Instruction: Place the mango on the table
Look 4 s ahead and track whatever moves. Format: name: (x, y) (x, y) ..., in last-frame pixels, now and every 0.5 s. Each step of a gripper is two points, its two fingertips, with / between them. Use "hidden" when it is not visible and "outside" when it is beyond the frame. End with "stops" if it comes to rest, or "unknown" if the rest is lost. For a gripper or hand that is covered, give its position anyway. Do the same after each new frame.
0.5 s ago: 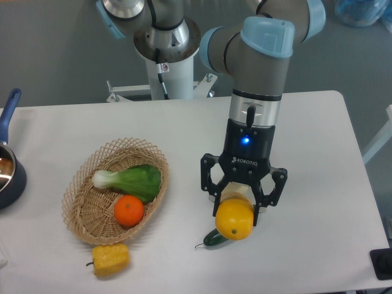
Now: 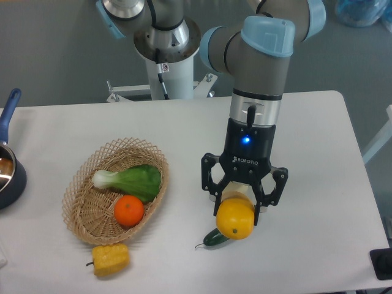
yellow mango: (235, 216) (231, 206) (227, 195) (220, 168) (214, 149) (207, 144) stops
gripper: (241, 224)/(228, 220) (242, 221)/(229, 218) (240, 210)/(228, 207) (225, 171)/(218, 166) (218, 156)/(213, 149) (205, 151)/(201, 145) (207, 154)/(198, 142) (215, 161)/(199, 137) (228, 173)/(204, 150)

